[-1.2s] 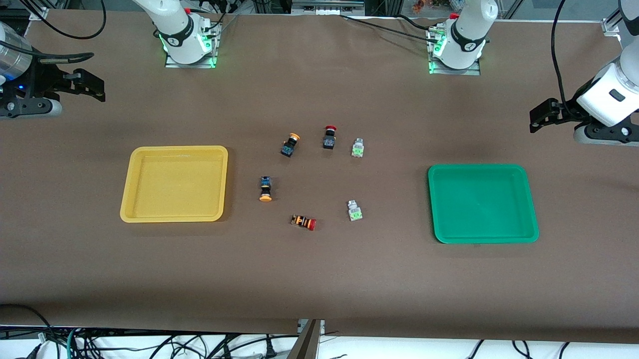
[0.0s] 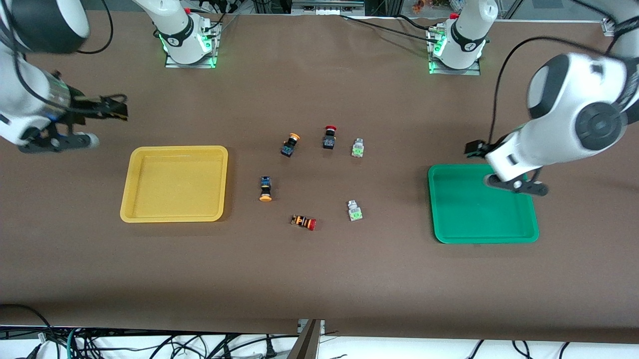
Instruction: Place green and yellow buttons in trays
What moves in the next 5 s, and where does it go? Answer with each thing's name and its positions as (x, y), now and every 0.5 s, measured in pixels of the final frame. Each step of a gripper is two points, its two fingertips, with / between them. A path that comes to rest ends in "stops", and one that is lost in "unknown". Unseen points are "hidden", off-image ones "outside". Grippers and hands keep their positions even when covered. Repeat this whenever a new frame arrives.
yellow button with black body: (266, 188) (266, 188) (266, 188) (266, 188) (266, 188) (232, 190) (173, 184) (156, 179) stops
green and white button: (357, 148) (357, 148) hidden hidden hidden hidden hidden hidden hidden (449, 202) (449, 202)
robot's left gripper: (469, 155)/(502, 162) (405, 169)/(435, 174) (354, 156)/(380, 161) (348, 148)/(372, 152) (352, 150)/(369, 153) (373, 158)/(385, 160) (441, 190)/(453, 193) (442, 201)/(455, 204) (434, 211)/(463, 217) (372, 209)/(402, 207) (346, 214)/(372, 212)
robot's right gripper: (87, 122)/(125, 119) (174, 164)/(205, 160) (233, 177)/(260, 177) (251, 179)/(277, 180) (259, 182)/(274, 183) (238, 184)/(247, 184) (164, 179)/(174, 179) (151, 170)/(160, 170) (153, 171)/(179, 169) (227, 157)/(254, 161) (273, 147)/(296, 155)

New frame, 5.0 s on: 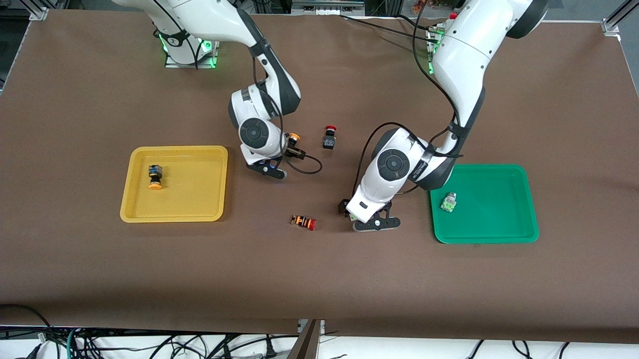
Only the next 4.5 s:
yellow button with black body: (290, 145) (287, 146) (244, 160) (209, 171) (193, 176) stops
green and white button: (354, 210) hidden hidden hidden hidden (484, 211) (481, 210) stops
robot's left gripper: (346, 214)/(372, 212) (346, 210)/(369, 209) (351, 212)/(362, 211) (404, 215)/(417, 214) (480, 215)/(493, 217) (474, 208)/(487, 211) (479, 213)/(510, 221) (518, 183)/(558, 191) (528, 130)/(571, 132) (530, 129)/(572, 131)
robot's right gripper: (274, 147)/(297, 155) (283, 148)/(297, 153) (247, 165)/(258, 167) (201, 177)/(212, 177) (184, 181)/(201, 180) (172, 184)/(199, 183) (164, 185)/(191, 181) (119, 151)/(152, 146) (71, 110)/(112, 105) (63, 106)/(105, 102)

